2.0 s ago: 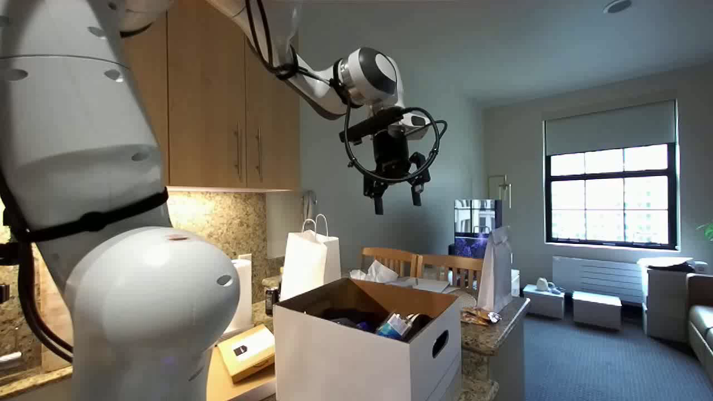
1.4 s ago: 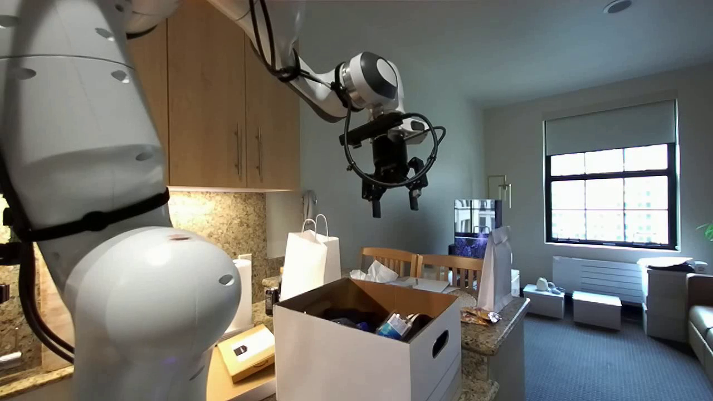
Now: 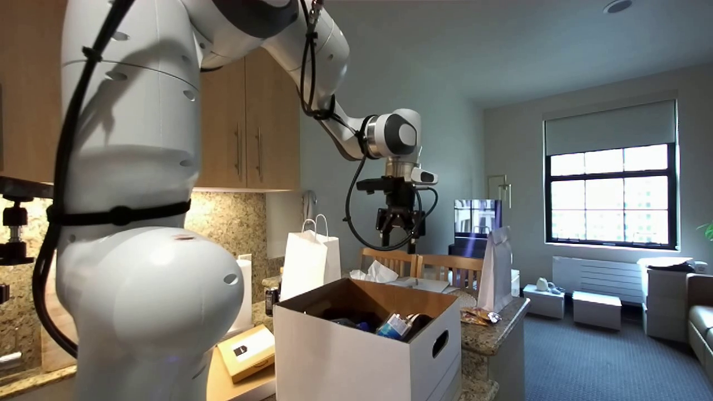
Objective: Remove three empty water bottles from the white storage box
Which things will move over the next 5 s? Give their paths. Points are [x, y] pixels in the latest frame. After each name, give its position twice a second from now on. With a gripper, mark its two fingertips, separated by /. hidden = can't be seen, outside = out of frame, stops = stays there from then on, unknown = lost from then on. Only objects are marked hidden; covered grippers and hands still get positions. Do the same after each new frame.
clear water bottle with blue cap: [390, 329] [390, 329] [390, 329] [390, 329] [390, 329] [390, 329] [390, 329] [390, 330] [383, 331] [372, 332] [371, 330]
gripper: [410, 254]/[387, 249] [395, 306]/[372, 300] [413, 322]/[384, 321] [422, 326]/[389, 325] [412, 332]/[379, 329] [406, 337]/[376, 331] [408, 333]/[380, 325] [407, 333]/[379, 325] [398, 333]/[370, 325] [384, 331]/[356, 323] [381, 329]/[359, 324]

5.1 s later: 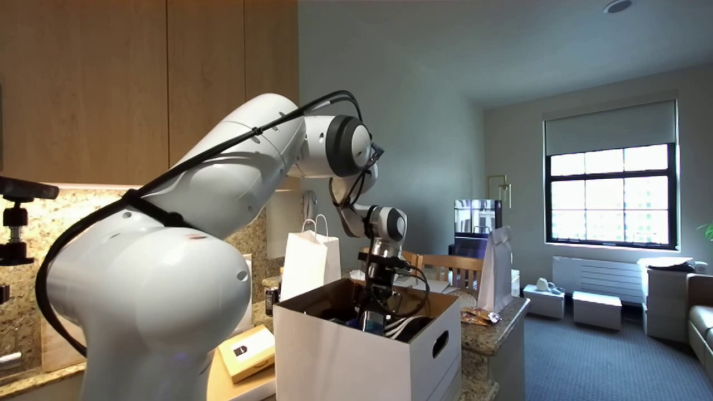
clear water bottle with blue cap: [372, 330] [386, 309] [370, 286] [351, 265] [311, 258] [293, 259] [276, 280] [256, 309] [241, 341] [212, 360] [208, 363]
gripper: [382, 329]/[360, 323] [395, 304]/[372, 301] [397, 264]/[375, 264] [360, 250]/[340, 251] [312, 243]/[295, 248] [298, 243]/[280, 249] [283, 258]/[266, 265] [266, 290]/[247, 293] [256, 325]/[233, 324] [253, 319]/[224, 318] [280, 285]/[254, 285]

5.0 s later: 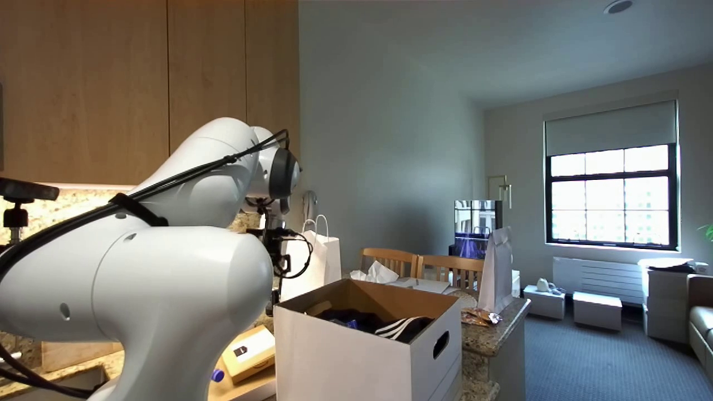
gripper: [280, 285]/[254, 285] [325, 259]/[302, 259] [357, 254]/[334, 250] [379, 264]/[358, 257] [377, 267]/[356, 260] [373, 295]/[348, 292] [361, 312]/[334, 305] [357, 313]/[333, 301] [361, 313]/[338, 301] [371, 324]/[349, 311] [358, 334]/[336, 321]

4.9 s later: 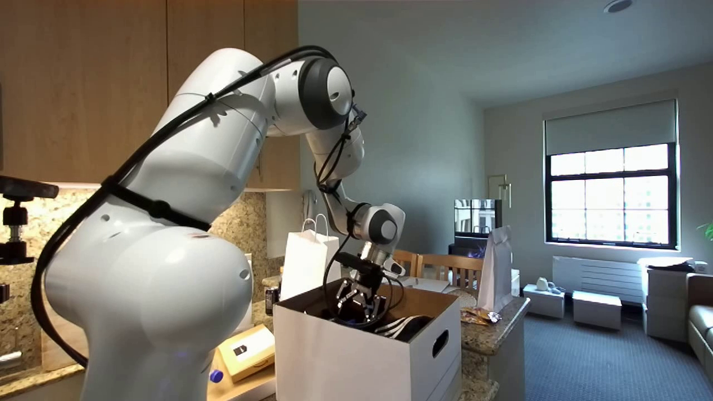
gripper: [363, 333]/[341, 320] [351, 336]/[332, 325] [352, 334]/[333, 324] [353, 317]/[334, 308] [368, 279]/[351, 270] [372, 292]/[355, 282] [364, 313]/[344, 298] [355, 329]/[334, 314] [349, 333]/[333, 322] [346, 326]/[334, 318] [348, 316]/[336, 308]

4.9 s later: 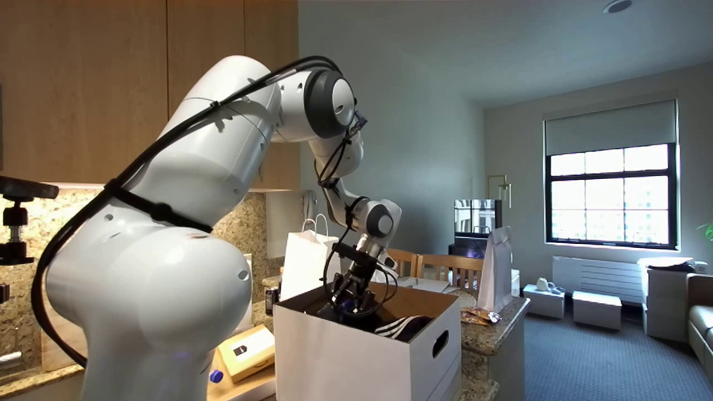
clear water bottle with blue cap: [329, 319] [338, 301] [333, 280] [328, 258] [315, 243] [273, 281] [252, 322] [239, 343] [234, 350] stops
gripper: [346, 321]/[334, 313] [359, 296]/[347, 289] [368, 266]/[356, 260] [368, 246]/[356, 240] [335, 235]/[325, 229] [292, 274]/[282, 267] [279, 308]/[269, 301] [259, 326]/[247, 319] [261, 320]/[240, 311] [267, 278]/[247, 270] [304, 237]/[286, 228]

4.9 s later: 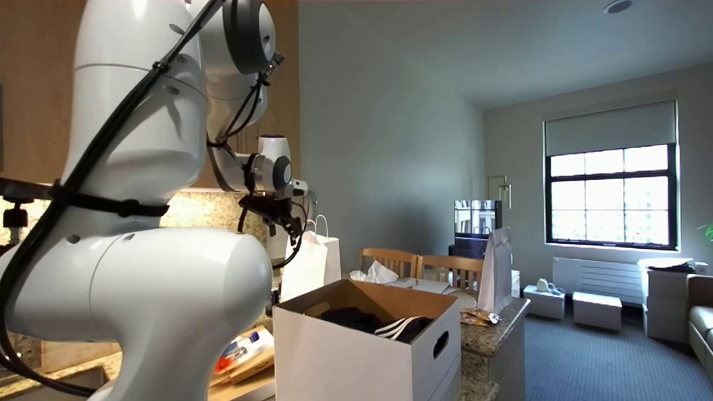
gripper: [293, 244]/[274, 235] [335, 227]/[318, 218] [367, 248]/[351, 241] [371, 282]/[354, 279] [367, 305]/[347, 301] [368, 305]/[347, 300] [363, 300]/[342, 294] [353, 296]/[333, 288] [351, 293]/[333, 284] [357, 285]/[338, 276] [367, 296]/[343, 288]

